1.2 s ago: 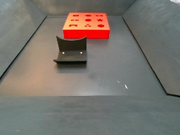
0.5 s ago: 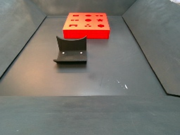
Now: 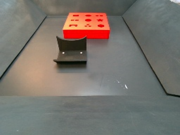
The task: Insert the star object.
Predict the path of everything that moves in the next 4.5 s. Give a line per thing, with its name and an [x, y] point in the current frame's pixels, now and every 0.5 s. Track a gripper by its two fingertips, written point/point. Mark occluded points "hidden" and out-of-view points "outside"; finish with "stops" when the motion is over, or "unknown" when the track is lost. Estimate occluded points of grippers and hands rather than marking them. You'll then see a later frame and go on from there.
red star peg: hidden hidden [99, 7] [101, 9] [102, 11] [100, 11] [101, 11] stops
robot gripper: outside outside [97, 5]/[103, 5] [99, 7]/[105, 7] [100, 9]/[107, 9] [98, 9]/[105, 9] [98, 9]/[105, 9] [98, 10]/[105, 10] [98, 11]/[104, 11] [98, 12]/[104, 12]

